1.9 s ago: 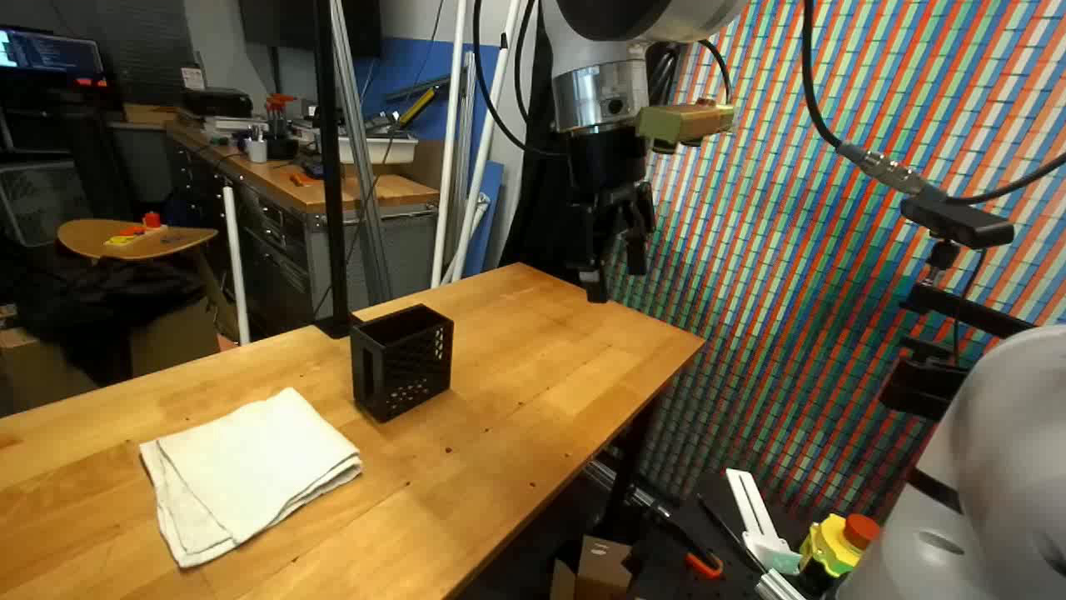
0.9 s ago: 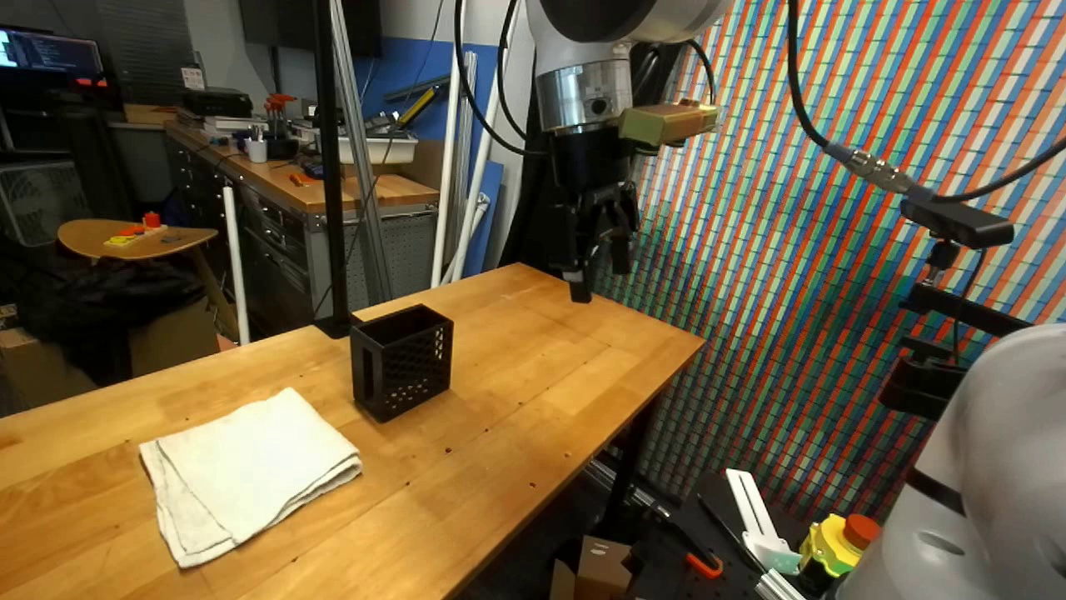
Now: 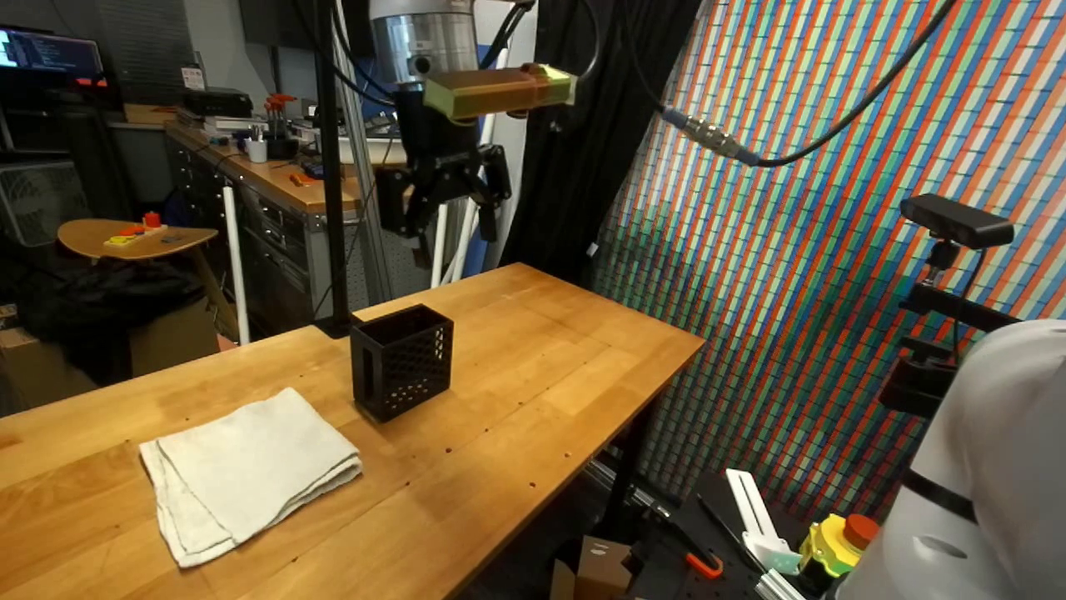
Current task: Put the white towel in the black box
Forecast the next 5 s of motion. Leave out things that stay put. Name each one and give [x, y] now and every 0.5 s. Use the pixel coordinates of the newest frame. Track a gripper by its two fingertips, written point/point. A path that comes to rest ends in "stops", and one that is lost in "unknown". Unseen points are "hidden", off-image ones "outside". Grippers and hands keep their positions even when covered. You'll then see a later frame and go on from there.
white towel: [248, 472] [248, 472] [248, 472] [248, 472] [248, 472] [249, 472] [253, 472] [251, 472] [268, 450] [314, 386] [350, 306]
gripper: [486, 239]/[427, 265] [368, 244]/[287, 269] [285, 266]/[200, 294] [281, 318]/[208, 348] [265, 383]/[193, 419] [248, 439]/[172, 481] [259, 461]/[194, 502] [236, 471]/[211, 488] [256, 434]/[249, 438] [319, 359]/[313, 362] [361, 274]/[354, 277]

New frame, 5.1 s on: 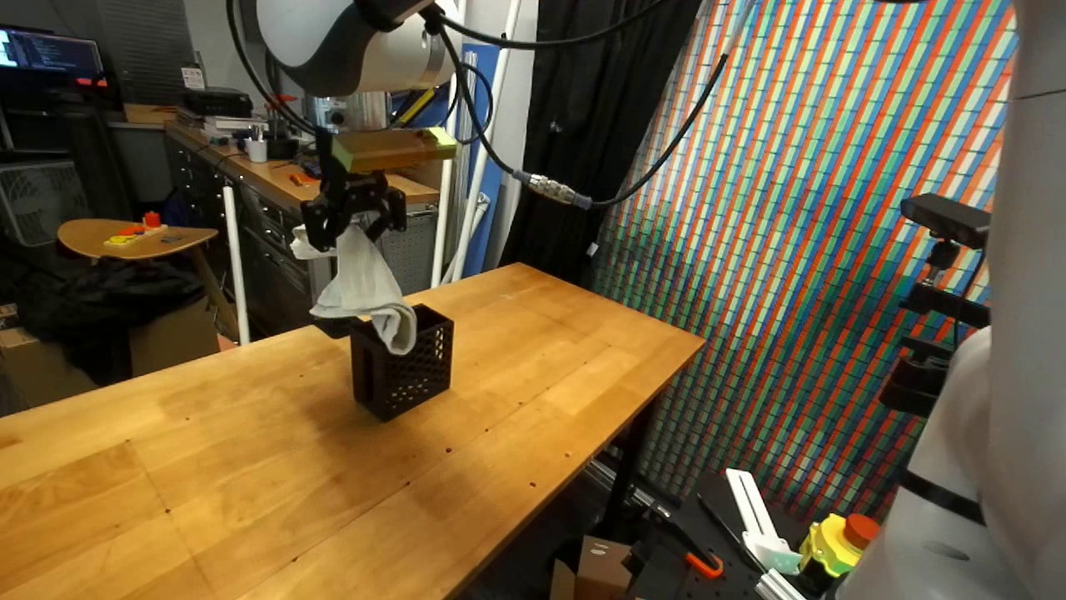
white towel: [360, 285] [397, 293] [408, 319] [404, 335] stops
gripper: [368, 259]/[362, 261] [401, 268]/[395, 270] [412, 297]/[407, 299] [401, 331]/[396, 333] [389, 353]/[383, 355] [395, 352]/[379, 356] [406, 317]/[364, 327] [395, 292]/[359, 303] [379, 294]/[367, 299] [397, 297]/[392, 300] [403, 320]/[398, 322]

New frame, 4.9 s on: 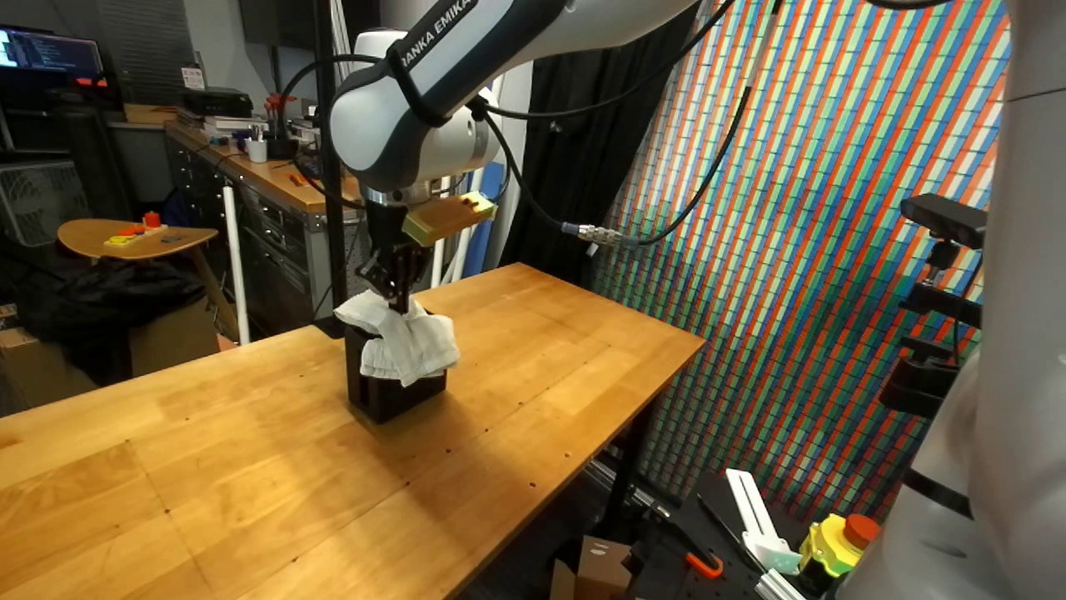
gripper: [403, 310]/[398, 313] [400, 348]/[394, 351] [398, 364]/[393, 366] [398, 354]/[392, 356] [394, 298]/[389, 301] [383, 277]/[377, 280] [394, 291]/[389, 294] [401, 311]/[395, 314] [402, 336]/[397, 339] [398, 367]/[392, 370] [395, 375]/[390, 378]

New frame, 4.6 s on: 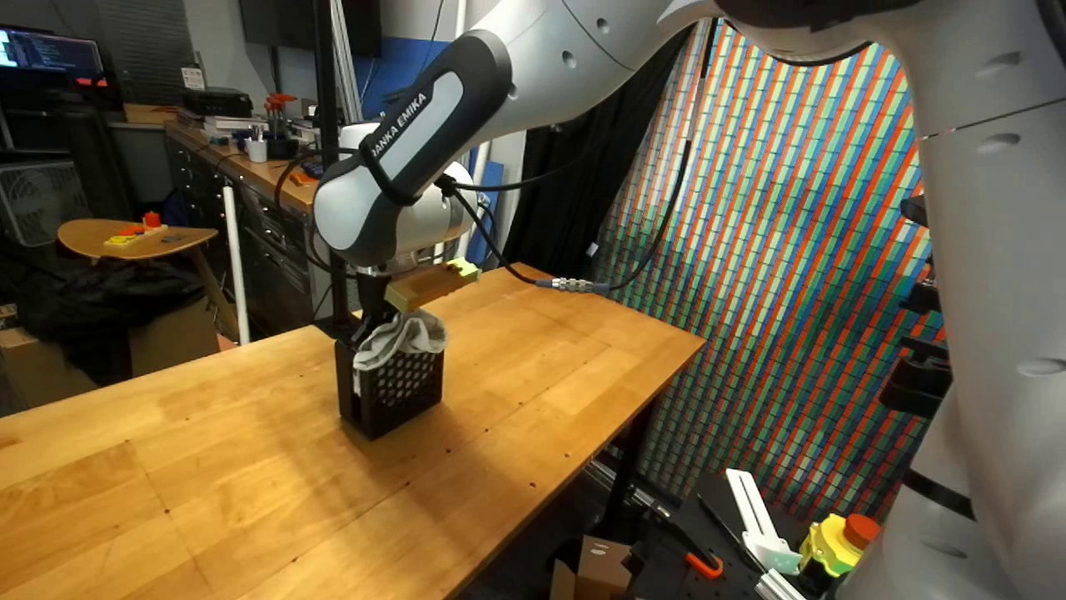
gripper: [397, 373]/[392, 376] [394, 371]/[388, 374] [380, 333]/[375, 336] [376, 290]/[370, 294] [386, 296]/[379, 300] [401, 311]/[395, 314] [410, 320]/[403, 323] [404, 330]/[398, 334] [383, 333]/[377, 337] [380, 359]/[375, 363] [386, 376]/[380, 379]

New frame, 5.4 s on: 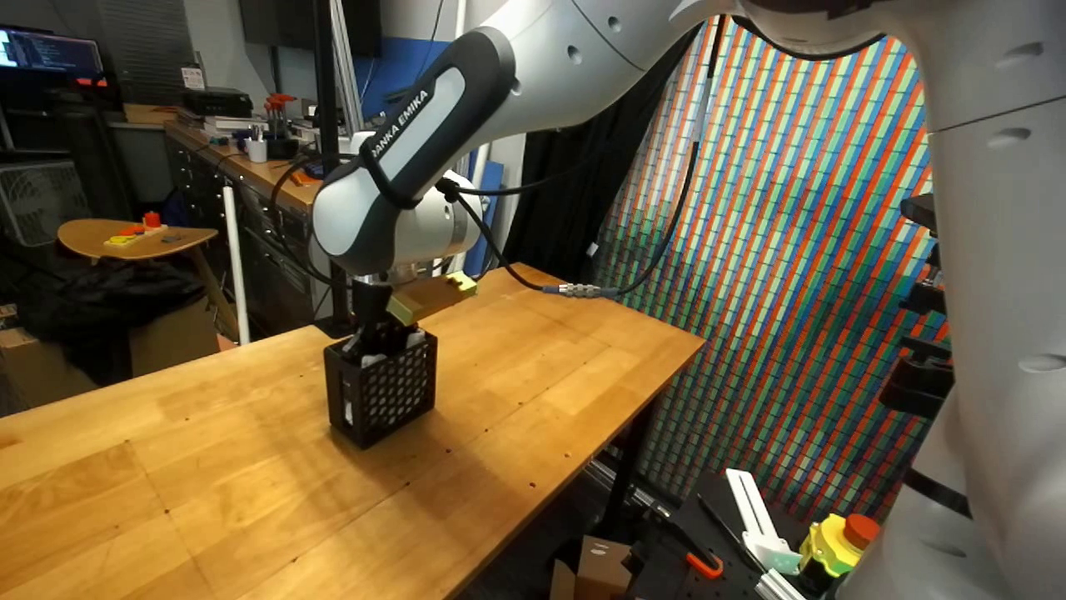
gripper: [383, 386]/[378, 389] [382, 369]/[376, 373] [389, 328]/[384, 331] [404, 331]/[399, 335] [414, 343]/[409, 346] [409, 361]/[404, 365] [402, 374]/[397, 379] [400, 368]/[396, 372] [388, 346]/[383, 350] [355, 346]/[349, 351] [356, 351]/[351, 356]

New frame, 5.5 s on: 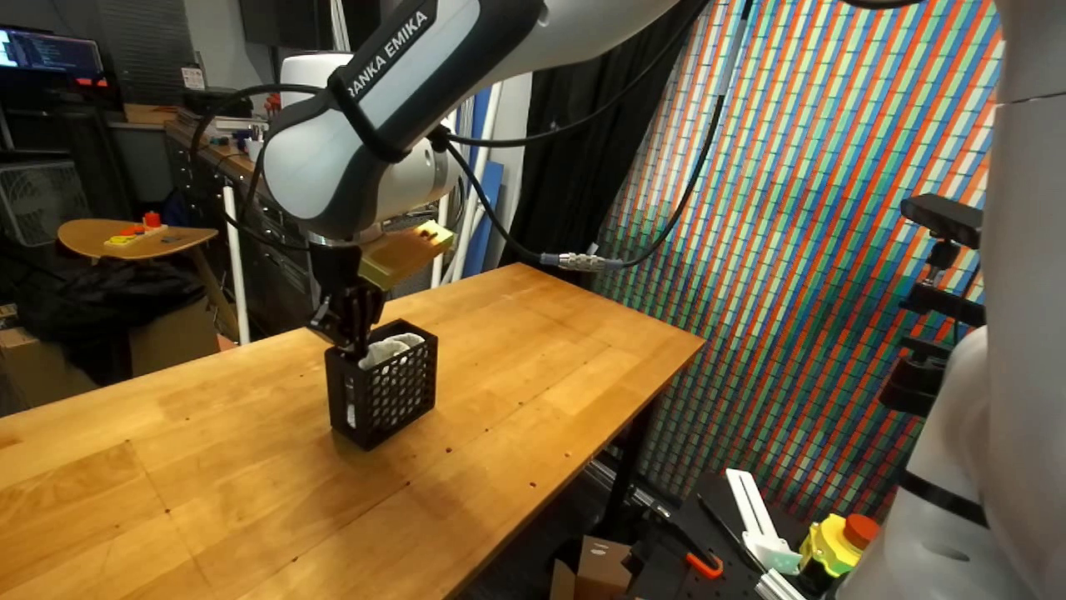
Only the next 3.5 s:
gripper: [361, 355]/[355, 360] [380, 373]/[375, 377] [397, 383]/[393, 387] [405, 378]/[400, 382] [404, 360]/[400, 364] [407, 319]/[402, 323] [429, 291]/[424, 294] [439, 278]/[433, 283]

